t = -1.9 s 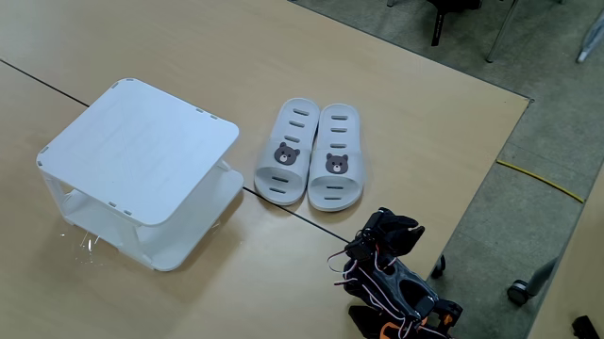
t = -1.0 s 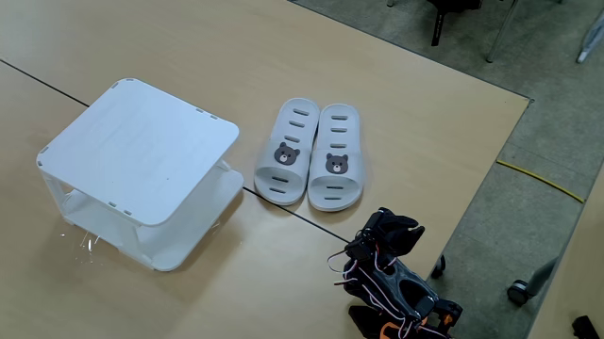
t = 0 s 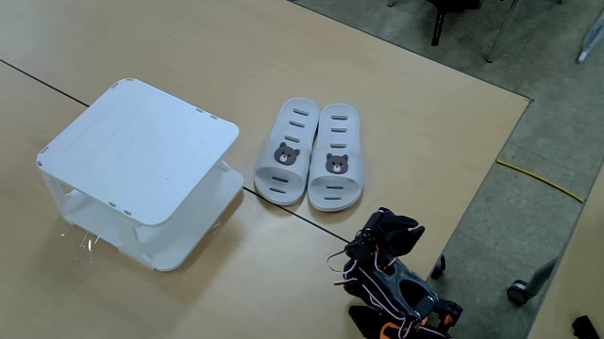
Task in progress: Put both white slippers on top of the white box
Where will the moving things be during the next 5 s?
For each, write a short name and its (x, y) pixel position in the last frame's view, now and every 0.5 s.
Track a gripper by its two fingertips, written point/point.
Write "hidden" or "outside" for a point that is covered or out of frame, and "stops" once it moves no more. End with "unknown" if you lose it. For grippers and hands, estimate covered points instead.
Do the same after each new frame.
white bear slipper: (288, 152) (288, 152) (288, 152) (288, 152) (288, 152) (288, 152) (288, 152) (289, 146) (291, 143) (301, 101) (321, 57)
black robot gripper: (418, 223)/(425, 228) (354, 216)/(357, 221) (290, 209)/(290, 214) (277, 200)/(277, 205) (289, 189)/(288, 197) (287, 179)/(284, 189) (284, 170)/(280, 182) (286, 141)/(285, 166) (287, 132)/(288, 157) (300, 86)/(300, 102) (327, 49)/(326, 61)

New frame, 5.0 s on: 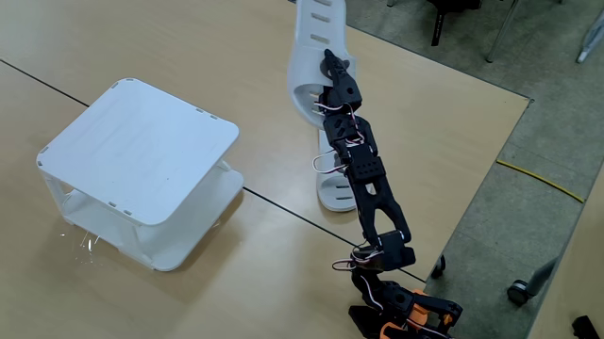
white bear slipper: (321, 57) (204, 122) (159, 177) (140, 174) (121, 171) stops
black robot gripper: (327, 49)/(326, 61) (222, 111)/(226, 124) (174, 161)/(182, 172) (149, 158)/(157, 170) (124, 155)/(132, 167) (118, 154)/(132, 180) (121, 156)/(137, 188) (131, 154)/(144, 185) (157, 159)/(169, 188) (201, 138)/(202, 149) (251, 167)/(247, 172)

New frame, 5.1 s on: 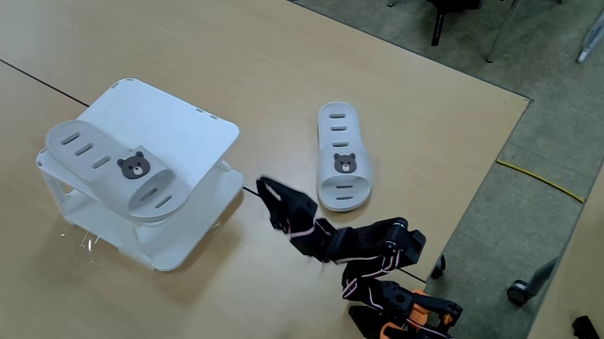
white bear slipper: (343, 157) (343, 157) (342, 157) (342, 157) (342, 157) (340, 136) (337, 82) (296, 51) (191, 130) (161, 128) (159, 129)
black robot gripper: (261, 176)/(257, 181) (279, 196)/(278, 202) (334, 180)/(334, 192) (339, 165)/(337, 185) (340, 151)/(338, 176) (337, 122)/(336, 146) (333, 69)/(332, 88) (290, 38)/(293, 53) (191, 115)/(200, 127) (154, 114)/(164, 127) (150, 118)/(161, 134)

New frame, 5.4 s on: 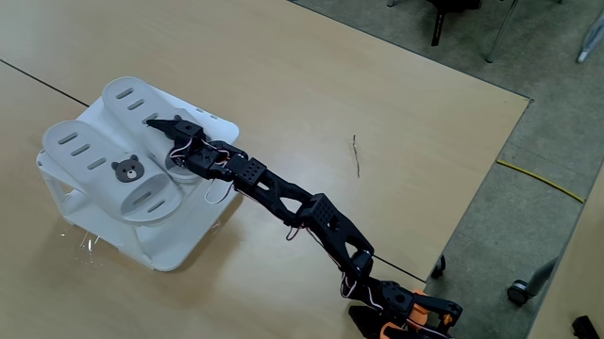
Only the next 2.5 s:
black robot gripper: (146, 121)/(159, 139) (147, 122)/(162, 149) (160, 123)/(174, 155) (202, 127)/(206, 159) (255, 101)/(250, 105) (349, 173)/(361, 174)

